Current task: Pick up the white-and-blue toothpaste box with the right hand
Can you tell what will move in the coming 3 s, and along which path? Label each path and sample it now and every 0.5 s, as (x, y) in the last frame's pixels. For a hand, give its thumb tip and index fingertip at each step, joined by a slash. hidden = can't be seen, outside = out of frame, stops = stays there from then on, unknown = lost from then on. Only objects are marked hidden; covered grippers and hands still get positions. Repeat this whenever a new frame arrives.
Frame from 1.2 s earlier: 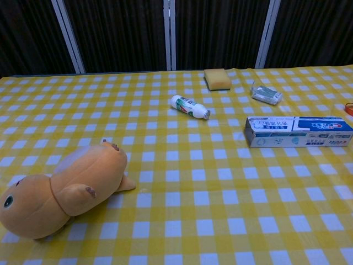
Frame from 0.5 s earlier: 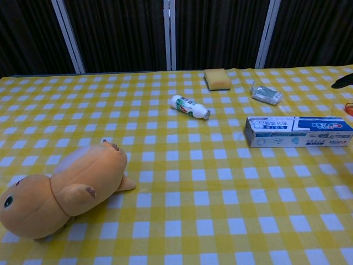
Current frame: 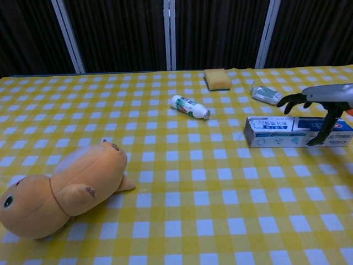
white-and-blue toothpaste box: (298, 131) (300, 130) (298, 101) (298, 43) (290, 12) (297, 47) (298, 113)
blue toothpaste tube: hidden hidden hidden (284, 44) (231, 79) (205, 98) (205, 99)
five-fingered robot hand: (307, 145)/(277, 106) (300, 137)/(285, 114) (299, 109)/(281, 84) (309, 49)/(278, 24) outside (316, 81)/(289, 57) (310, 111)/(278, 74)

